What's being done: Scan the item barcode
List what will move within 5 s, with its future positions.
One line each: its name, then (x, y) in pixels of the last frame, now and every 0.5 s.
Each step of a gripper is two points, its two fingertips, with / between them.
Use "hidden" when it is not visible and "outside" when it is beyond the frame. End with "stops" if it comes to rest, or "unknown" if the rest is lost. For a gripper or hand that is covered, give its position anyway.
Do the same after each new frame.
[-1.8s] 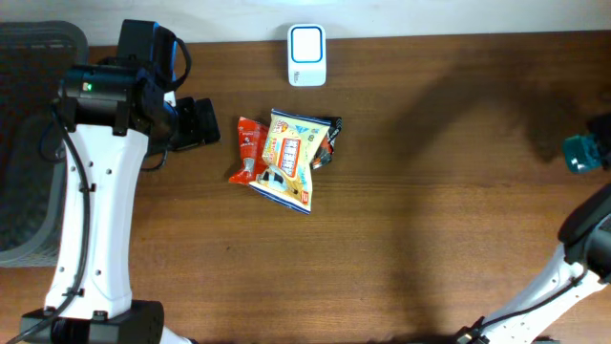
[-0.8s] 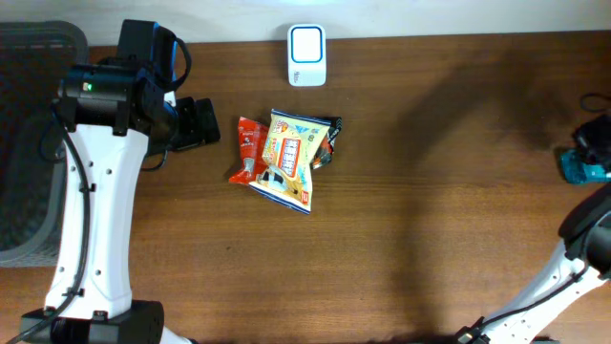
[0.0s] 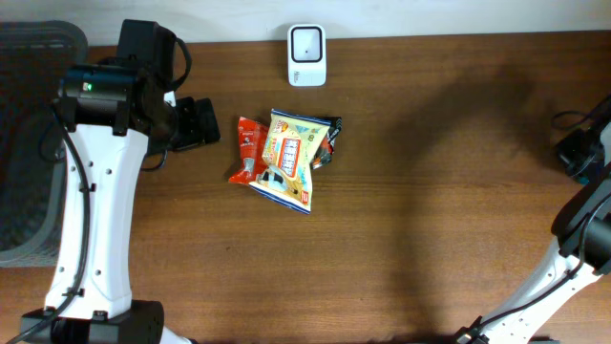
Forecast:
large yellow packet: (289, 160) (289, 160) (289, 160) (289, 163) (355, 168) (367, 174) (368, 179) (371, 181) stops
robot's left gripper: (154, 149)/(210, 133) (154, 149)/(210, 133) (154, 149)/(210, 133) (154, 149)/(210, 133) (154, 149)/(210, 133) (154, 149)/(210, 133) (154, 149)/(210, 132) (154, 149)/(210, 133) (152, 147)/(208, 131) (223, 131)/(236, 127) (337, 186)/(337, 186)
robot's right gripper: (568, 168)/(571, 171) (401, 115)/(430, 129) (285, 158)/(313, 157) (302, 168)/(303, 168) (382, 136)/(382, 136) (384, 173)/(390, 173) (336, 178)/(348, 178) (375, 182)/(377, 182) (416, 157)/(432, 157) (441, 142)/(456, 143) (402, 166)/(402, 166)

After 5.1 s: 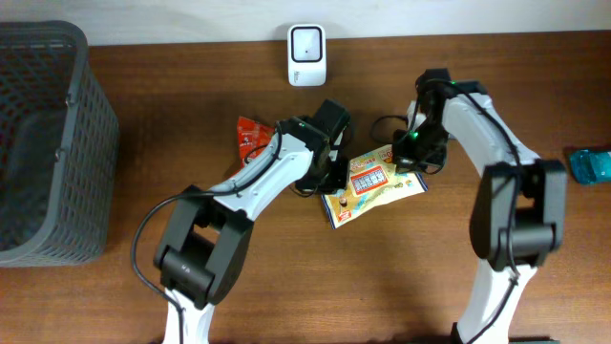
large yellow packet: (373, 184) (376, 186) (380, 186) (368, 186) (368, 186) (368, 186) (368, 191) (357, 189) (337, 171) (331, 161) (335, 130)
robot's left gripper: (336, 190)/(336, 190) (293, 175)/(293, 175) (343, 188)/(343, 188) (287, 155)/(287, 155) (197, 152)/(241, 139) (193, 152)/(236, 139) stops
robot's right gripper: (397, 172)/(397, 172) (412, 186)/(412, 186) (403, 177)/(403, 177) (413, 164)/(420, 164) (371, 162)/(400, 137) (368, 200)/(374, 162) (370, 181)/(370, 180) (348, 190)/(348, 190) (328, 173)/(328, 173) (326, 169)/(326, 169) (318, 144)/(318, 144)

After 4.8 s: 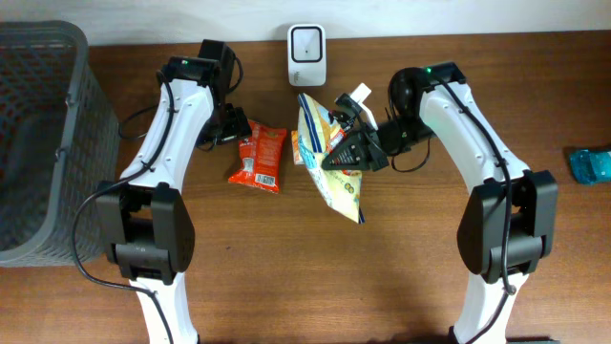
large yellow packet: (330, 158) (342, 88) (321, 54) (313, 39) (397, 57) (554, 132) (600, 213) (600, 230) stops
robot's right gripper: (324, 164)/(324, 164) (340, 90)/(341, 90) (321, 30)/(322, 31) (314, 49)/(315, 50) (372, 20)/(373, 20) (597, 140)/(597, 141) outside (579, 136)/(594, 175) (393, 110)/(417, 120) (314, 128)/(339, 128) (335, 137)/(336, 137)

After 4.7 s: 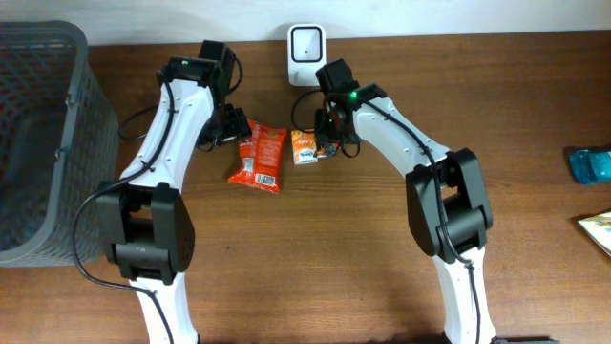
small black and red packet: (333, 134) (340, 140) (319, 96) (298, 40) (412, 86) (527, 131) (580, 166) (593, 193) stops
robot's right gripper: (323, 134)/(340, 135) (336, 139)/(337, 139) (330, 76)/(330, 76) (293, 55)/(294, 55) (318, 56)/(319, 56) (519, 100)/(519, 101) (606, 183)/(609, 186) (529, 130)/(553, 157) (339, 136)/(360, 134) (305, 142)/(325, 142) (310, 148)/(310, 148)

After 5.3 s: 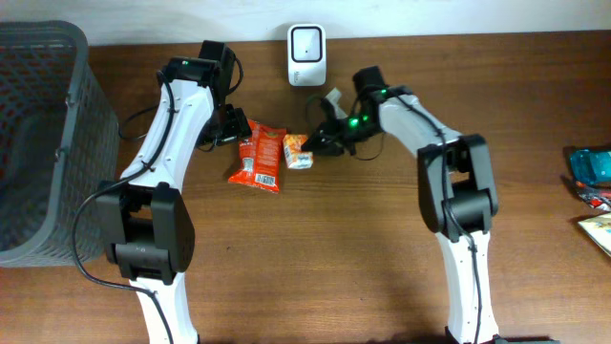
small orange tissue pack: (298, 151) (317, 123) (320, 105) hidden hidden hidden hidden (608, 179) stops
robot's left gripper: (193, 153)/(236, 140) (193, 153)/(236, 140) (193, 153)/(236, 140) (193, 153)/(236, 140) (193, 153)/(236, 140) (193, 153)/(236, 140) (193, 153)/(236, 140) (193, 153)/(236, 140) (193, 153)/(236, 140) (193, 153)/(236, 140) (243, 163)/(275, 159)
robot's right gripper: (306, 149)/(306, 149) (322, 129)/(322, 129) (338, 73)/(338, 73) (323, 27)/(323, 26) (323, 35)/(324, 35) (346, 28)/(346, 28) (575, 95)/(575, 95) outside (539, 105)/(564, 137) (358, 123)/(393, 123) (406, 121)/(447, 118)

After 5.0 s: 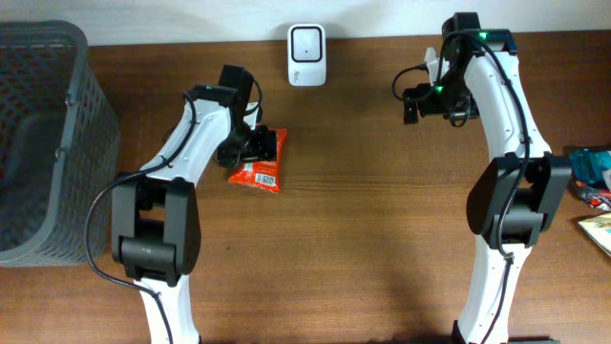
red snack bag: (259, 157) (223, 154) (235, 163) (274, 188) (284, 194) (284, 197) (258, 182) (242, 161) (289, 180) (292, 191) (295, 197)
robot's left gripper: (243, 163)/(275, 159) (237, 163)/(237, 163) (229, 167)/(229, 167) (276, 203)/(292, 209) (250, 195)/(282, 191) (261, 220)/(283, 216) (248, 204)/(252, 203) (226, 173)/(231, 174) (283, 208)/(305, 217) (265, 167)/(265, 167) (288, 192)/(288, 192)

